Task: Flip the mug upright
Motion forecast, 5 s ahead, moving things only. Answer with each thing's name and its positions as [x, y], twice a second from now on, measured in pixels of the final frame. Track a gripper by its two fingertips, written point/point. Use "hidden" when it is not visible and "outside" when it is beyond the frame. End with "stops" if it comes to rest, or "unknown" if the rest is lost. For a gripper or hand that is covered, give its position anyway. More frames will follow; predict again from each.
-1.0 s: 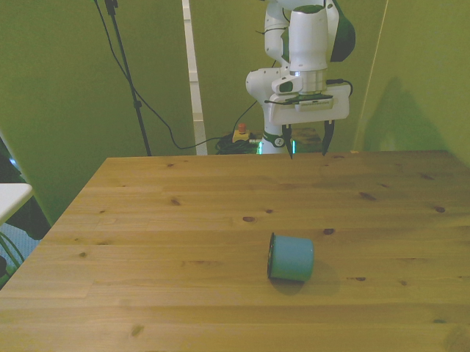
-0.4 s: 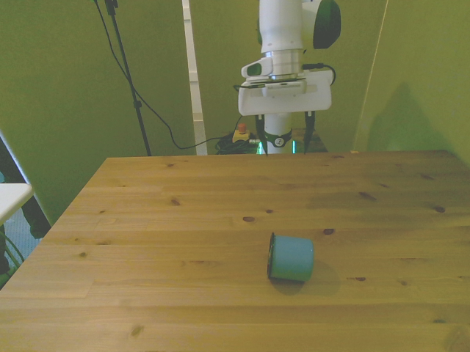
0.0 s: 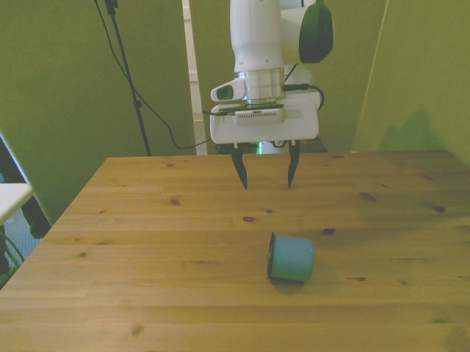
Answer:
teal enamel mug: [290, 258] [290, 258] [290, 258] [290, 258] [293, 259] [293, 259] [294, 259] [302, 259] [304, 253] [299, 242] [295, 234]
gripper: [248, 179]/[287, 178] [250, 203]/[291, 200] [250, 231]/[291, 222] [274, 250]/[309, 229] [295, 250]/[326, 224] [292, 246]/[320, 218] [294, 249]/[321, 219] [302, 249]/[317, 232] [305, 244]/[312, 236] [306, 239]/[306, 239] [316, 217]/[316, 217]

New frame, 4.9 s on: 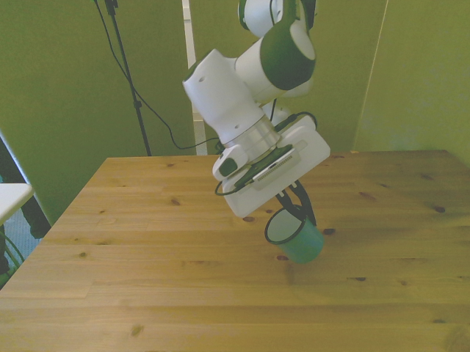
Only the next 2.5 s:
gripper: [313, 220]/[313, 219] [323, 213]/[323, 213] [318, 218]/[318, 218] [312, 225]/[312, 225] [311, 225]/[313, 224] [301, 212]/[320, 211]

